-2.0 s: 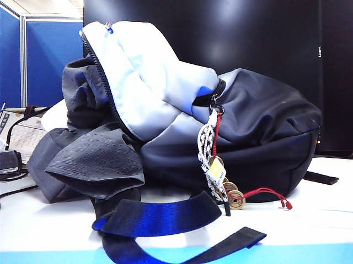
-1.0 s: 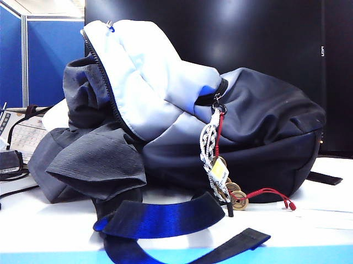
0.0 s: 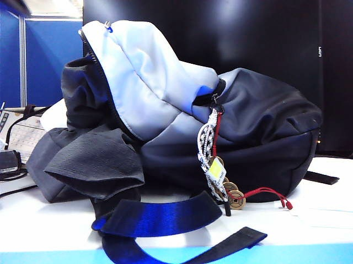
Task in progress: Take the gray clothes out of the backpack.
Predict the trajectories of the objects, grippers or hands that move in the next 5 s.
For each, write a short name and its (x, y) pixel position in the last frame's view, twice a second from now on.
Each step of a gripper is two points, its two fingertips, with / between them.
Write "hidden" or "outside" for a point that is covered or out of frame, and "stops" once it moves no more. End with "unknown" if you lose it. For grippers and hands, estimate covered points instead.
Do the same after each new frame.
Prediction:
white and black gradient backpack: (191, 131) (192, 132) (203, 125) (216, 123) (215, 126) (216, 126) (216, 127) (216, 128) (196, 136) (195, 139) (195, 139)
gray clothes: (90, 137) (90, 137) (107, 103) (123, 84) (125, 93) (123, 94) (108, 86) (15, 25) (22, 95) (31, 156) (31, 156)
robot's left gripper: (38, 19)/(40, 18) (41, 32)/(44, 31) (59, 32)/(61, 31) (115, 75)/(133, 59) (128, 73)/(157, 59) (170, 84)/(195, 65) (142, 17)/(144, 16) outside outside outside outside
robot's right gripper: outside (126, 19)/(157, 40) (169, 5)/(170, 6) outside (229, 8)/(230, 9) (230, 11)/(230, 12) (234, 15)/(235, 15) (234, 24)/(235, 24) outside/(226, 14) outside outside

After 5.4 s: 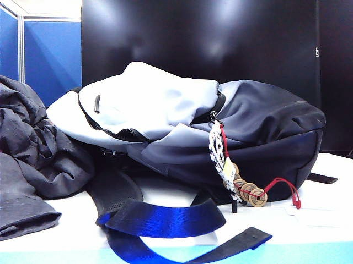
robot's right gripper: outside outside (349, 22)/(349, 22) outside outside outside outside outside outside outside outside

